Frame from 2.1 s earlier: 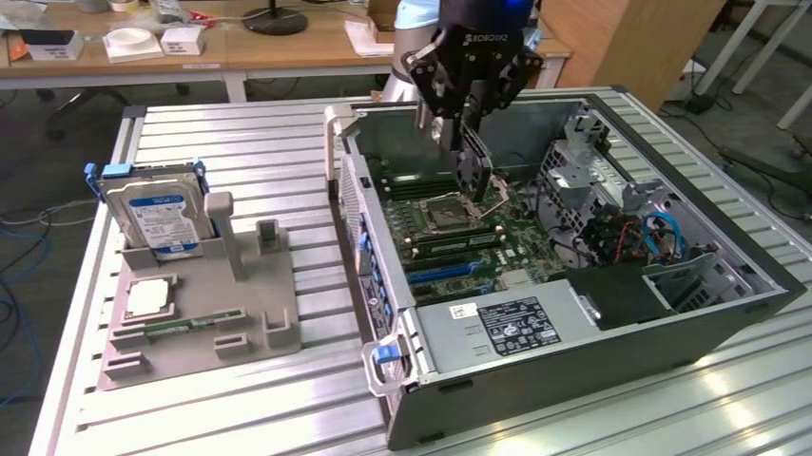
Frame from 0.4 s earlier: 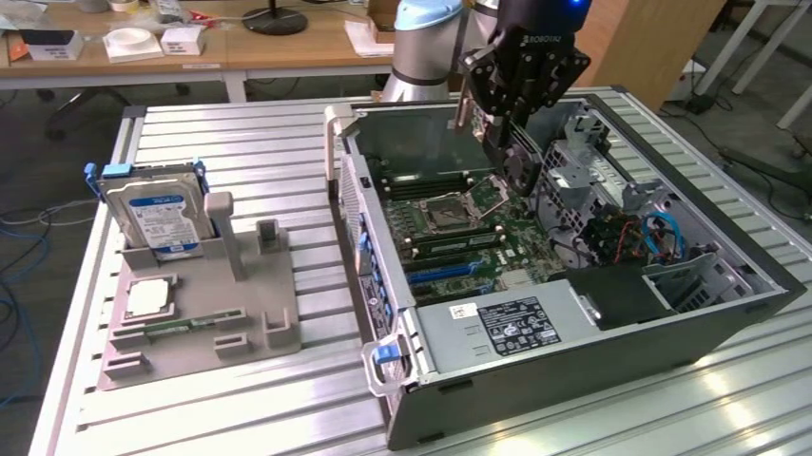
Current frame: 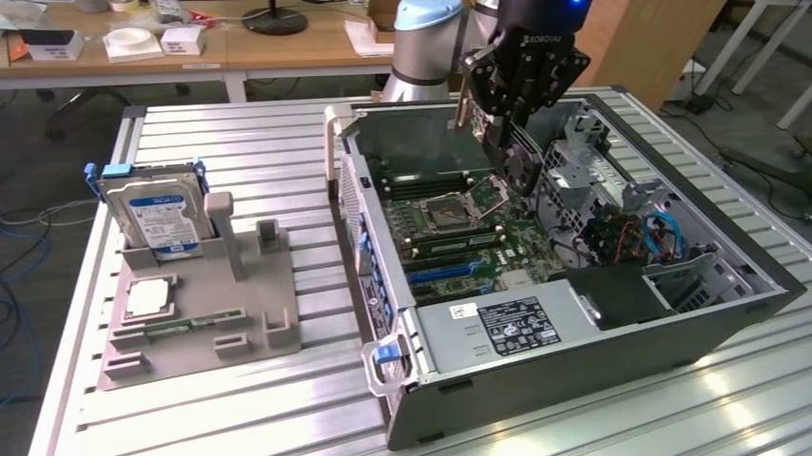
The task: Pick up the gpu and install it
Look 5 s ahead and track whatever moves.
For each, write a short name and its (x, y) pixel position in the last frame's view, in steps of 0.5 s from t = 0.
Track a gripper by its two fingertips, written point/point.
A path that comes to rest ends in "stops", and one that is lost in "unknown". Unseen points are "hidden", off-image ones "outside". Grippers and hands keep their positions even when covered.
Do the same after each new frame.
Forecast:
graphics card: (505, 151) (505, 150) (505, 148) (504, 146) (503, 144) (501, 142) (500, 140) (498, 139) stops

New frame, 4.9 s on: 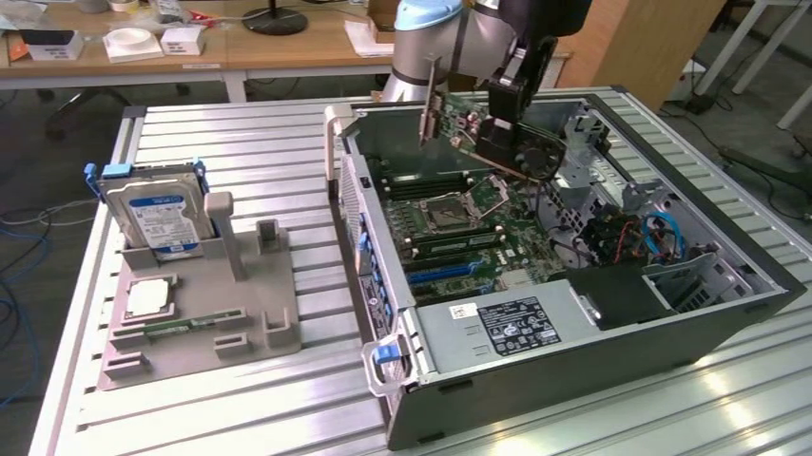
graphics card: (494, 137) (492, 137) (491, 137) (490, 137) (489, 137) (488, 137) (487, 139) (486, 140) (484, 143) (483, 148) (482, 154)

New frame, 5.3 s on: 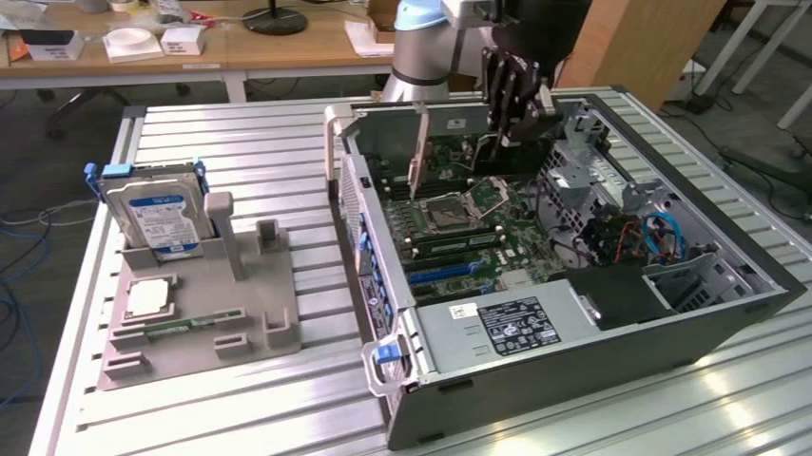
graphics card: (481, 157) (480, 162) (478, 166) (476, 169) (475, 170) (474, 173) (471, 175) (469, 178) (464, 183) (462, 187) (461, 190)
gripper: (492, 152)/(498, 161) (489, 158)/(495, 168) (488, 161)/(495, 170) (485, 162)/(492, 171) (485, 163)/(491, 172) (484, 167)/(490, 176) (482, 171)/(488, 180) (481, 174)/(486, 183) (476, 177)/(481, 187) (473, 181)/(478, 191) (472, 185)/(478, 194)

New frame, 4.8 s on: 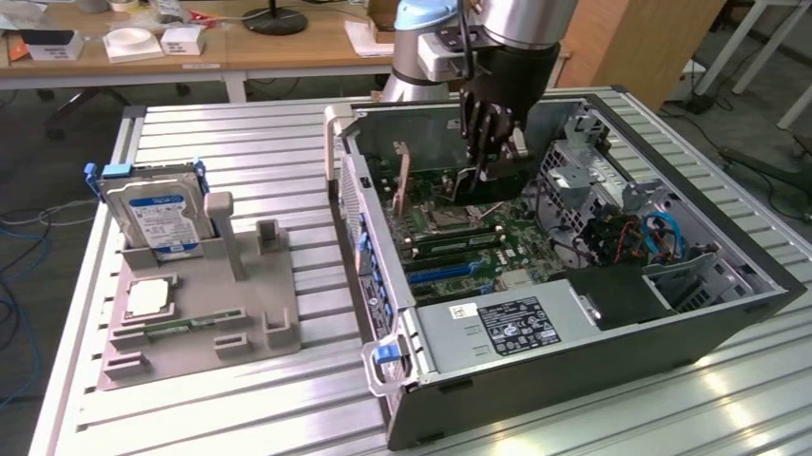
graphics card: (461, 189) (462, 193) (465, 197) (465, 202) (463, 206) (460, 211) (459, 214) (459, 217) (458, 221) stops
gripper: (472, 183)/(478, 193) (473, 187)/(478, 197) (474, 192)/(479, 202) (476, 196)/(481, 206) (473, 201)/(478, 211) (470, 206)/(475, 216) (467, 211)/(472, 221) (467, 214)/(471, 224) (466, 216)/(471, 226) stops

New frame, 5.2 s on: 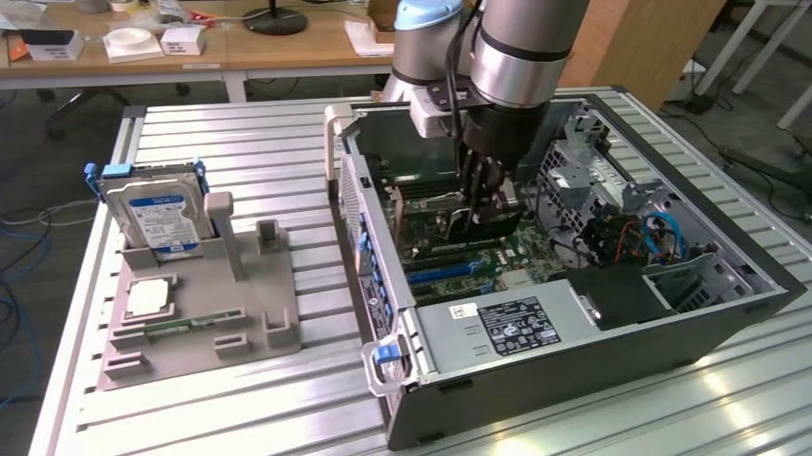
graphics card: (458, 227) (456, 229) (455, 232) (454, 236) (453, 240) stops
gripper: (466, 222)/(471, 232) (465, 224)/(470, 234) (463, 227)/(468, 237) (462, 231)/(467, 241) (460, 235)/(465, 245) stops

